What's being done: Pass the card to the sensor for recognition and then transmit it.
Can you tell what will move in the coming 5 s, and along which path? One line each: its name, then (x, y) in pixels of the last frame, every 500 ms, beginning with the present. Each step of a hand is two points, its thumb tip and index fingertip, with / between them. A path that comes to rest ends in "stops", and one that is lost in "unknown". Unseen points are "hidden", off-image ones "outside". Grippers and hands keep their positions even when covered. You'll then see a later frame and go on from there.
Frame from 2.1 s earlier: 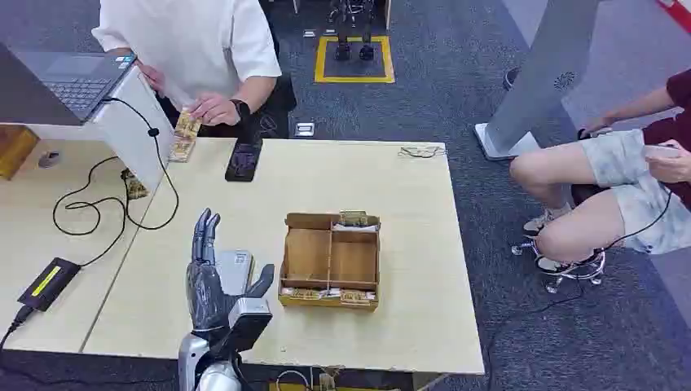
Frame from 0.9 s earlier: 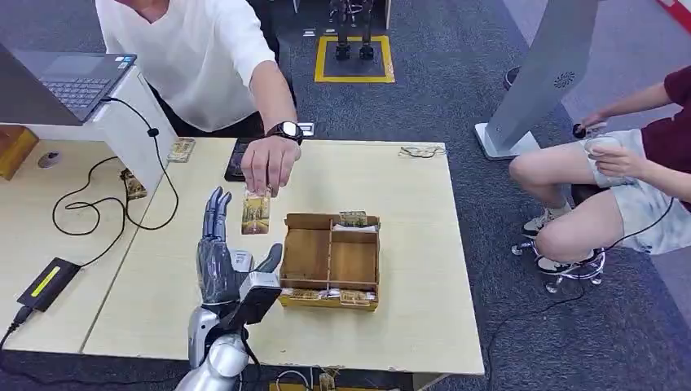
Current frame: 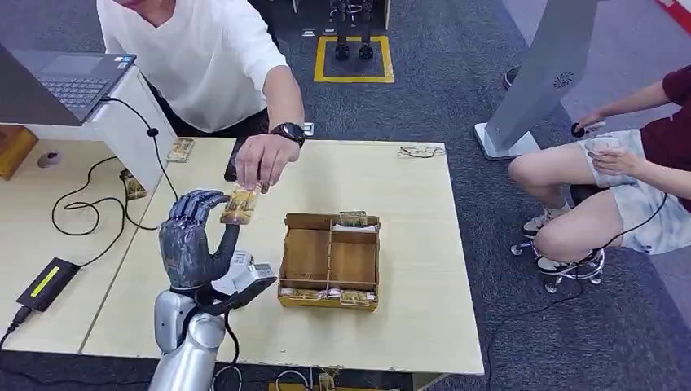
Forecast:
yellow picture card: (241, 204) (226, 201) (230, 204) (226, 216) (207, 240) (212, 262) (235, 265) (245, 262) (246, 262) (255, 221) (255, 181)
white handheld controller: (606, 149) (604, 156) (600, 185) (596, 215) (594, 233) (588, 232) (584, 230) (591, 206) (602, 165) (594, 137) (584, 117)
robot hand: (233, 223)/(228, 198) (214, 213)/(215, 202) (217, 214)/(219, 206) (215, 224)/(218, 216) (202, 244)/(204, 237) (207, 266)/(209, 259) (235, 273)/(235, 266) (245, 270)/(243, 262) (246, 271)/(244, 264) (244, 227)/(244, 219) (244, 190)/(244, 180)
human hand with wristwatch on the right: (244, 183)/(241, 188) (240, 181)/(231, 186) (260, 182)/(257, 190) (277, 184)/(278, 193) (278, 184)/(279, 193) (278, 184)/(280, 193) (278, 184)/(280, 194) (270, 184)/(273, 198) (257, 180)/(259, 201) (249, 176)/(278, 206) (252, 172)/(265, 203)
human hand of operator on the right: (604, 148)/(589, 154) (602, 156)/(588, 162) (597, 179)/(587, 190) (595, 205)/(587, 220) (596, 226)/(588, 240) (590, 224)/(581, 238) (587, 223)/(579, 237) (592, 199)/(582, 212) (600, 159)/(588, 168) (592, 134)/(580, 144) (583, 113)/(571, 120)

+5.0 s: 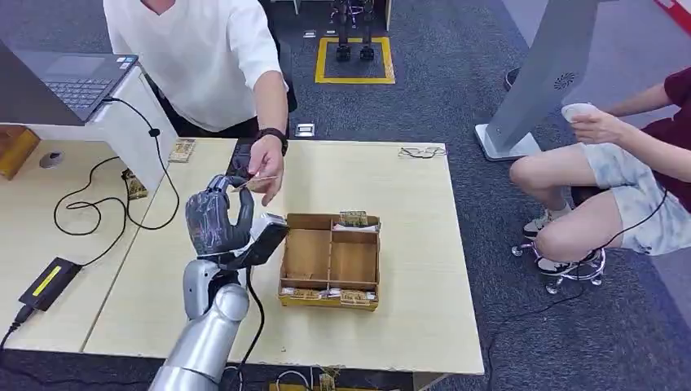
yellow picture card: (255, 181) (249, 163) (241, 148) (218, 150) (200, 151) stops
white handheld controller: (584, 117) (590, 114) (599, 115) (626, 131) (648, 144) (650, 147) (645, 148) (642, 148) (642, 149) (638, 146) (637, 146)
robot hand: (244, 190)/(244, 180) (257, 185)/(235, 152) (268, 184)/(227, 133) (272, 199)/(225, 148) (274, 215)/(222, 164) (274, 231)/(221, 181) (275, 237)/(221, 187) (278, 240)/(223, 192) (281, 242)/(227, 192) (282, 243)/(229, 192) (286, 244)/(233, 192)
human hand with wristwatch on the right: (252, 172)/(265, 203) (251, 148)/(257, 176) (245, 130)/(245, 154) (218, 135)/(219, 151) (194, 138)/(195, 148) (184, 138)/(183, 147) (181, 129)/(183, 139) (202, 138)/(204, 149) (258, 175)/(257, 185) (271, 223)/(306, 206) (277, 232)/(306, 216)
human hand of operator on the right: (583, 113)/(571, 120) (588, 112)/(575, 118) (597, 113)/(584, 120) (625, 126)/(609, 135) (648, 137)/(631, 148) (652, 134)/(634, 150) (649, 135)/(630, 152) (648, 135)/(627, 152) (648, 135)/(626, 152) (646, 132)/(623, 148) (643, 133)/(621, 149)

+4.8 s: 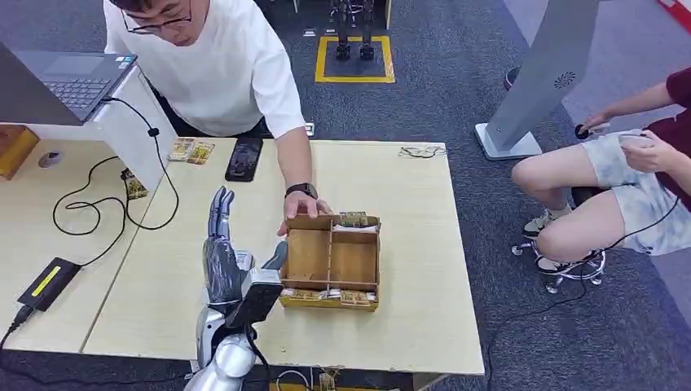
yellow picture card: (306, 294) (289, 294) (300, 291) stops
white handheld controller: (637, 146) (636, 147) (635, 147) (633, 148) (631, 148) (629, 149) (625, 150) (623, 150) (624, 150) stops
robot hand: (284, 243)/(231, 192) (288, 245)/(236, 192) (290, 247)/(241, 194) (292, 248)/(243, 195) (294, 249)/(245, 196) (295, 251)/(247, 198) (296, 257)/(250, 204) (297, 266)/(253, 213) (296, 272)/(253, 219) (295, 273)/(252, 220) (292, 263)/(247, 209)
human hand with wristwatch on the right: (280, 233)/(312, 216) (272, 229)/(298, 217) (271, 229)/(297, 215) (271, 227)/(297, 214) (271, 225)/(297, 213) (271, 224)/(297, 213) (271, 223)/(297, 213) (272, 223)/(297, 213) (272, 223)/(297, 212) (272, 222)/(296, 211) (268, 225)/(291, 205)
human hand of operator on the right: (644, 132)/(621, 148) (642, 134)/(621, 150) (641, 134)/(620, 150) (639, 134)/(617, 151) (637, 135)/(615, 151) (634, 136)/(612, 151) (629, 139)/(608, 152) (626, 141)/(606, 153) (628, 140)/(608, 153) (631, 135)/(612, 149) (631, 134)/(611, 147)

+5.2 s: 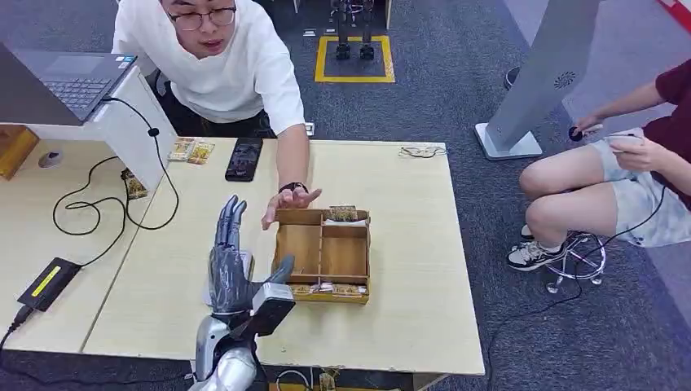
white handheld controller: (626, 146) (625, 148) (632, 148) (638, 148) (640, 149) (638, 150) (636, 151) (619, 154) (601, 161) (599, 164) (599, 167)
robot hand: (290, 257)/(244, 202) (287, 256)/(242, 203) (287, 264)/(242, 211) (288, 271)/(243, 218) (289, 273)/(245, 219) (296, 280)/(256, 225) (300, 291)/(267, 234) (310, 310)/(303, 259) (313, 319)/(317, 267) (306, 313)/(315, 264) (302, 306)/(308, 258)
human hand with wristwatch on the right: (265, 228)/(287, 202) (265, 229)/(273, 224) (297, 214)/(273, 227) (323, 202)/(272, 230) stops
human hand of operator on the right: (631, 135)/(610, 147) (629, 138)/(609, 149) (637, 136)/(616, 147) (644, 136)/(622, 146) (646, 138)/(624, 147) (644, 140)/(622, 146) (639, 142)/(619, 147) (617, 148)/(601, 150) (599, 156)/(584, 161) (596, 159)/(583, 167) (597, 161)/(586, 171)

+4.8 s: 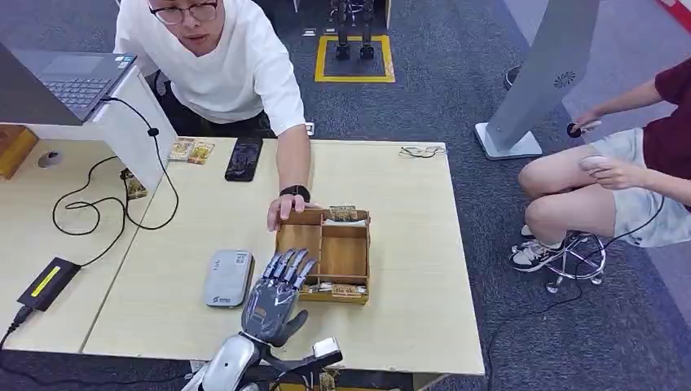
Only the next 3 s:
yellow picture card: (298, 289) (298, 289) (299, 289) (299, 275) (297, 238) (294, 197) (293, 176)
white handheld controller: (599, 166) (599, 167) (602, 160) (610, 135) (597, 112) (576, 101) (571, 95)
robot hand: (304, 312)/(313, 261) (299, 296)/(301, 254) (297, 292)/(297, 272) (295, 278)/(296, 268) (290, 242)/(291, 232) (286, 201)/(288, 191) (285, 180)/(288, 170)
human hand with wristwatch on the right: (321, 207)/(272, 230) (321, 207)/(272, 230) (321, 207)/(272, 230) (319, 208)/(272, 229) (317, 207)/(272, 215) (304, 188)/(288, 195) (296, 173)/(300, 184)
human hand of operator on the right: (597, 161)/(585, 171) (597, 162)/(586, 172) (599, 154)/(589, 162) (607, 131)/(595, 138) (595, 109)/(582, 116) (574, 97)/(560, 105) (570, 91)/(555, 98)

